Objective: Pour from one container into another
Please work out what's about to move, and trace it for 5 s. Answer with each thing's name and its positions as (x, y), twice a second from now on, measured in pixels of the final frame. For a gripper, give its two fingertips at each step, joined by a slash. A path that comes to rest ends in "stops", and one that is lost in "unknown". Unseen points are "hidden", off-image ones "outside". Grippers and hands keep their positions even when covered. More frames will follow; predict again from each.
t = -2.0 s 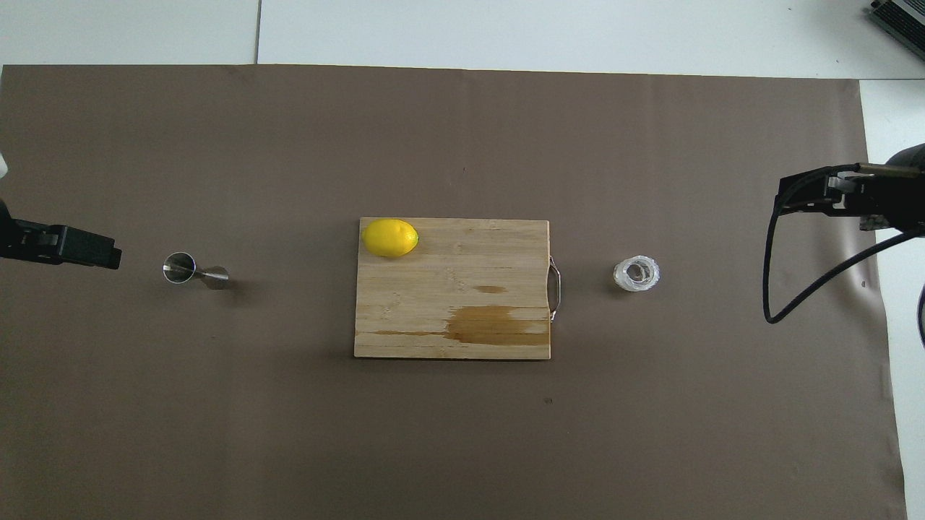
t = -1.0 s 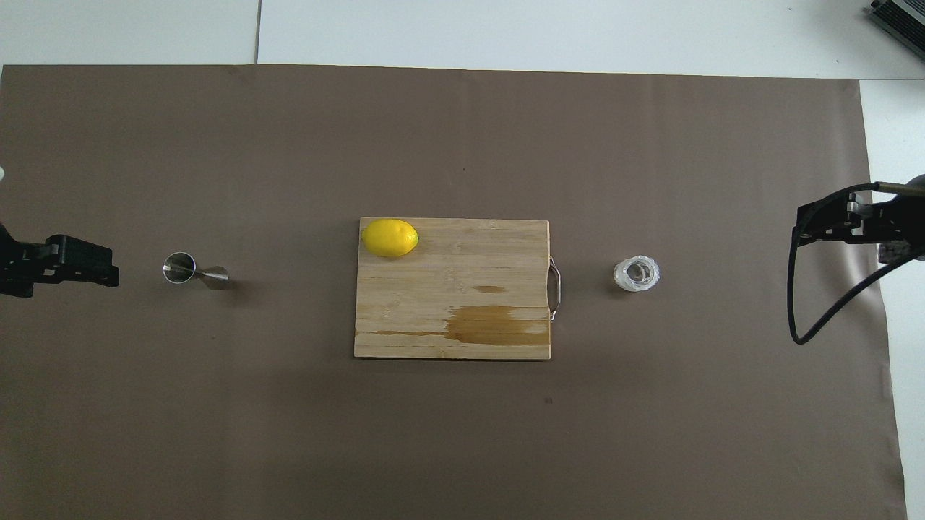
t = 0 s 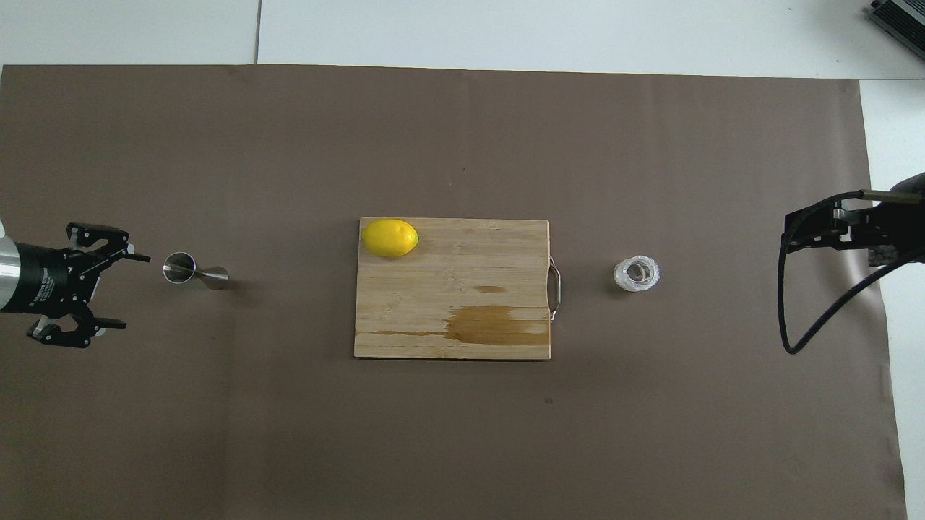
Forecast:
robot's left gripper: (139, 259)/(116, 320) (157, 227)/(148, 285) (170, 227)/(163, 282) (192, 234)/(184, 288) (188, 234)/(181, 288) (188, 234)/(181, 288) (190, 236)/(183, 286) (191, 240)/(186, 282) (192, 244)/(188, 278) (193, 249)/(190, 273) (193, 248)/(191, 270)

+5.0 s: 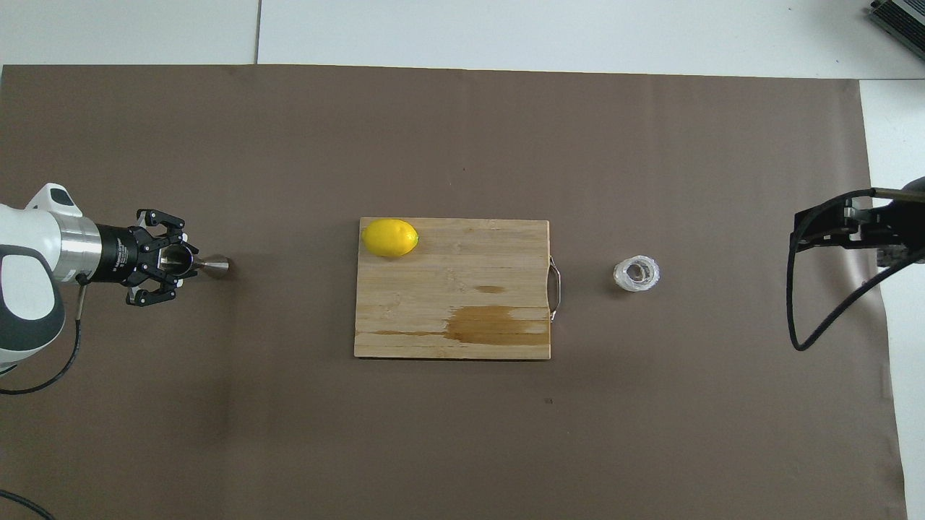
steel jigger: (194, 261) (201, 247) (244, 235) (343, 243) (426, 252) (457, 268) (465, 280) stops
robot's left gripper: (194, 249)/(191, 270) (203, 234)/(200, 257) (248, 221)/(246, 245) (349, 228)/(349, 253) (428, 235)/(430, 260) (460, 257)/(462, 279) (465, 271)/(467, 292) (467, 270)/(469, 292) (466, 268)/(469, 288) (466, 267)/(468, 289) (463, 256)/(467, 299)

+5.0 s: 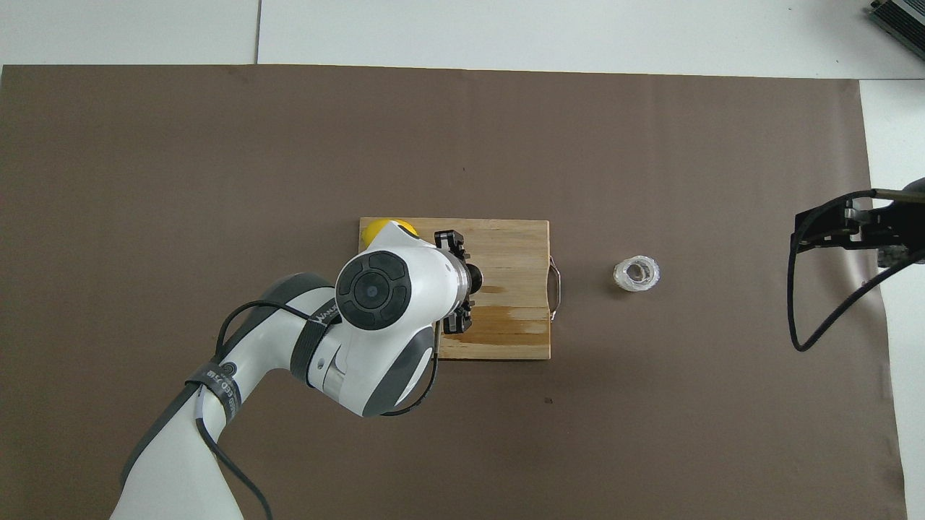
robot's left gripper: (463, 258)/(468, 298) (454, 252)/(457, 308) (405, 241)/(394, 303) (322, 220)/(287, 281) (206, 218)/(146, 262) (148, 250)/(72, 256) (126, 260)/(45, 258) (131, 255)/(49, 251) (120, 262)/(37, 258) stops
robot's right gripper: (880, 257)/(797, 244) (846, 253)/(774, 270) (789, 254)/(745, 303) (722, 244)/(713, 305) (672, 229)/(674, 285) (657, 241)/(664, 294) (649, 257)/(656, 308) (634, 261)/(640, 310) (631, 262)/(636, 311) (629, 268)/(633, 305) (628, 271)/(630, 299)

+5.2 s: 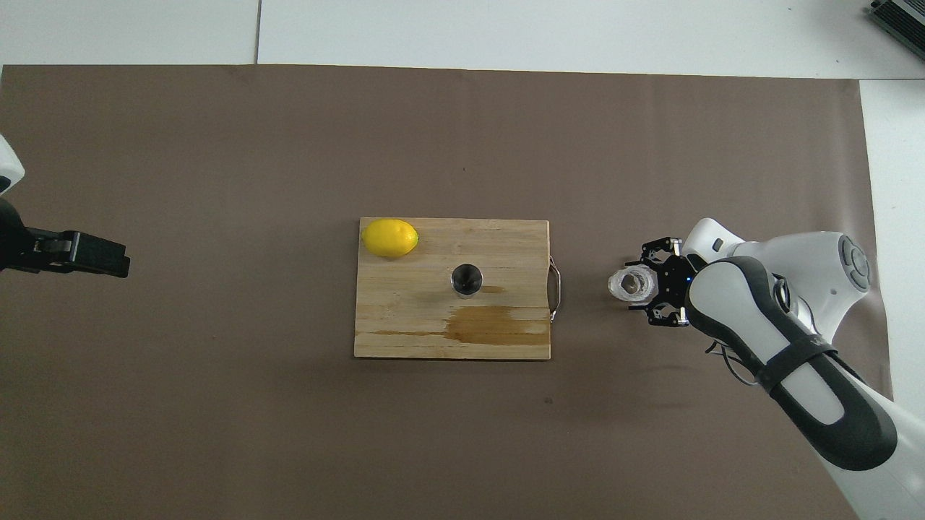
small clear glass: (632, 283) (632, 284) (630, 278) (619, 262) (582, 251) (547, 245) (526, 246) (512, 250) (491, 255) (491, 259) hidden
robot's right gripper: (628, 267)/(631, 304) (626, 267)/(629, 305) (625, 270)/(628, 296) (615, 249)/(615, 276) (576, 240)/(574, 268) (553, 234)/(549, 264) (528, 238)/(523, 268) (521, 239)/(518, 270) (508, 239)/(507, 270) stops

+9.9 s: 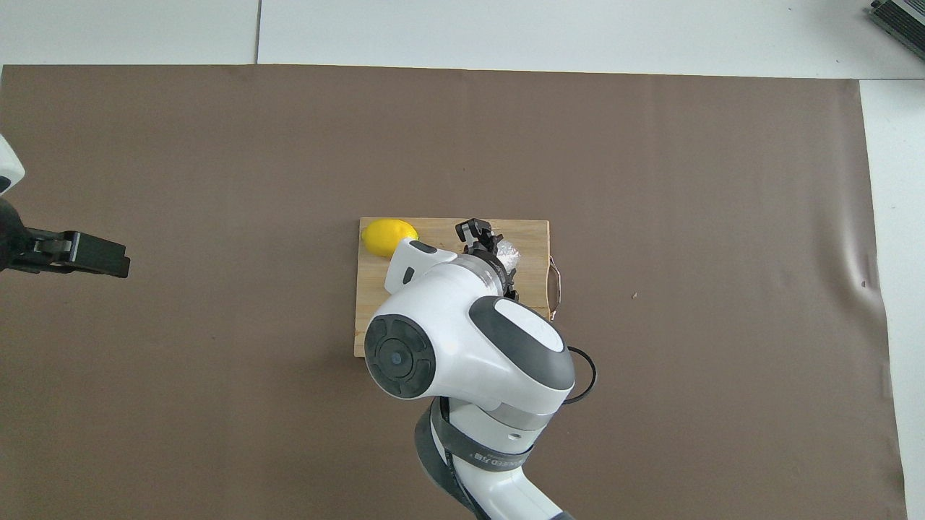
small clear glass: (500, 259) (495, 263) (496, 263) (498, 262) (504, 259) hidden (559, 266) (609, 267) (649, 278) (686, 301) (689, 308)
robot's right gripper: (492, 241)/(505, 270) (491, 244)/(504, 273) (492, 244)/(505, 272) (498, 240)/(510, 268) (500, 242)/(510, 271) (508, 243)/(515, 274) (550, 248)/(553, 279) (611, 256)/(616, 285) (647, 265)/(651, 292) (679, 288)/(683, 315) (683, 296)/(687, 322)

